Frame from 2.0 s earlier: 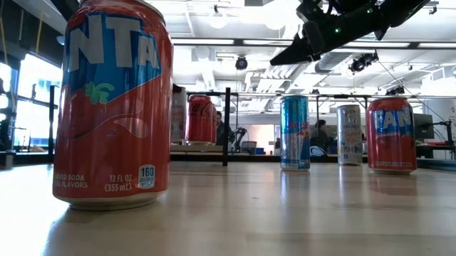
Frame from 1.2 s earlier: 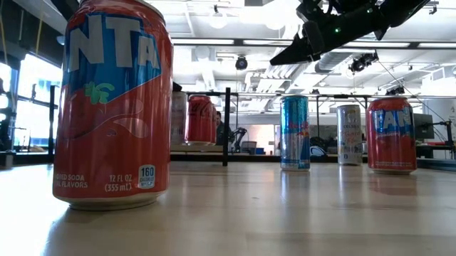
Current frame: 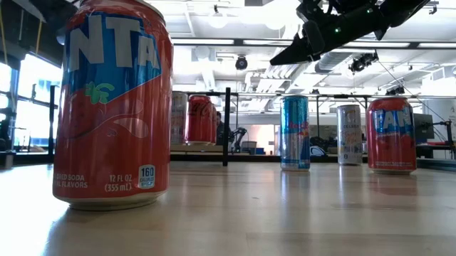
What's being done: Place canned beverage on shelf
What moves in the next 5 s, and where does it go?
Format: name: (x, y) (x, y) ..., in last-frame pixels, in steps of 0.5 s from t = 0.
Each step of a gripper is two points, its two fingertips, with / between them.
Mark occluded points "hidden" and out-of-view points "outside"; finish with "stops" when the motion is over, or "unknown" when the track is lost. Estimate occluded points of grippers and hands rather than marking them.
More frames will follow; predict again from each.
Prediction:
robot's left gripper: (168, 69)/(169, 68) (157, 88)/(157, 88) (157, 88)/(157, 88) (160, 100)/(160, 100) (162, 102)/(162, 102) (166, 97)/(166, 97) (168, 96)/(168, 96) (161, 90)/(161, 90) (159, 83)/(159, 83) (155, 89)/(155, 89) (155, 90)/(155, 90)
robot's right gripper: (270, 63)/(270, 63) (270, 63)/(270, 63) (270, 63)/(270, 63) (270, 62)/(270, 62) (269, 60)/(269, 60) (269, 60)/(269, 60) (269, 60)/(269, 60) (269, 60)/(269, 60) (275, 57)/(275, 57) (320, 75)/(320, 75) (334, 94)/(339, 93)

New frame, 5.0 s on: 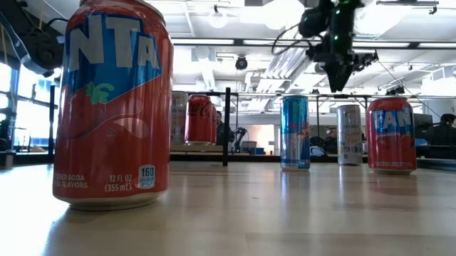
robot's right gripper: (334, 94)/(339, 93) (343, 109)/(351, 106) (344, 114)/(352, 112) (344, 111)/(352, 109) (344, 100)/(352, 100) (343, 109)/(352, 109) (347, 115)/(355, 113) (346, 116)/(354, 115) (334, 106)/(341, 106) (338, 86)/(341, 84) (345, 88)/(346, 88)

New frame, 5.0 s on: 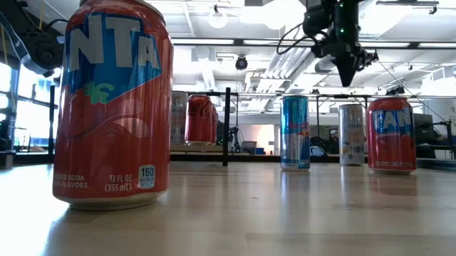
white slim Celsius can: (352, 135) (352, 135) (352, 135) (352, 135) (352, 135) (354, 133) (356, 130) (304, 99) (252, 67) (231, 80) (233, 108)
robot's left gripper: (155, 92)/(155, 92) (155, 92)/(155, 92) (155, 92)/(155, 92) (155, 92)/(155, 92) (155, 92)/(155, 92) (155, 92)/(155, 92) (152, 95)/(152, 95) (151, 92)/(151, 92) (149, 80)/(149, 80) (153, 73)/(153, 73) (153, 73)/(153, 73)
robot's right gripper: (345, 88)/(346, 88) (341, 93)/(351, 94) (343, 100)/(353, 102) (344, 109)/(354, 109) (343, 109)/(353, 110) (343, 117)/(351, 118) (348, 111)/(357, 112) (301, 67)/(311, 73) (272, 23)/(282, 38) (225, 51)/(240, 68) (238, 80)/(254, 89)

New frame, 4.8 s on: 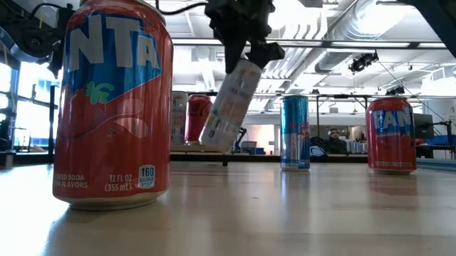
white slim Celsius can: (230, 106) (238, 112) (238, 118) (235, 125) (235, 125) (235, 125) (229, 125) (217, 125) (206, 125) (197, 126) (193, 126)
robot's left gripper: (153, 73)/(153, 73) (153, 73)/(153, 73) (153, 73)/(153, 73) (153, 73)/(153, 73) (155, 74)/(155, 74) (161, 65)/(161, 65) (166, 56)/(166, 56) (169, 51)/(169, 51) (170, 63)/(170, 63) (169, 70)/(166, 62) (184, 90)/(181, 77)
robot's right gripper: (231, 73)/(247, 84) (238, 81)/(254, 89) (234, 81)/(251, 90) (225, 84)/(243, 95) (224, 51)/(236, 61) (262, 65)/(262, 65) (239, 105)/(239, 105) (246, 109)/(246, 109) (223, 120)/(223, 120) (212, 117)/(212, 117) (211, 116)/(211, 116)

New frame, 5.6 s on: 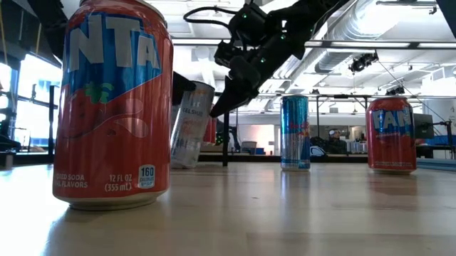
white slim Celsius can: (190, 125) (190, 124) (184, 117) (171, 99) (163, 103) (166, 114) stops
robot's left gripper: (198, 90)/(195, 77) (204, 93)/(200, 81) (199, 89)/(194, 78) (181, 62)/(178, 52) (166, 65)/(166, 60) (172, 79)/(172, 75) (170, 86)/(171, 82) (169, 88)/(170, 82) stops
robot's right gripper: (209, 114)/(209, 114) (209, 115)/(209, 115) (208, 108)/(208, 108) (214, 83)/(214, 83) stops

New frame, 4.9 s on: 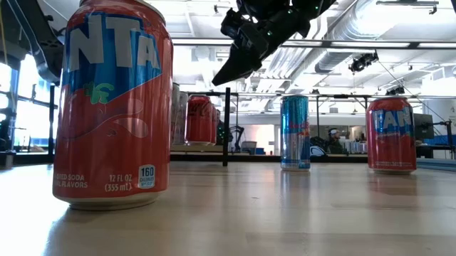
robot's left gripper: (167, 89)/(168, 82) (164, 82)/(165, 74) (152, 77)/(154, 71) (143, 99)/(145, 97) (150, 105)/(150, 105) (152, 110)/(152, 110) (155, 104)/(155, 104) (162, 102)/(162, 102) (158, 104)/(158, 104) (154, 101)/(154, 101) (159, 98)/(159, 98)
robot's right gripper: (212, 83)/(212, 83) (212, 83)/(212, 83) (212, 83)/(212, 83) (216, 91)/(216, 91) (216, 92)/(216, 92) (216, 92)/(216, 92) (217, 92)/(217, 92) (217, 93)/(217, 93) (217, 93)/(217, 93) (208, 83)/(208, 83) (195, 92)/(195, 92)

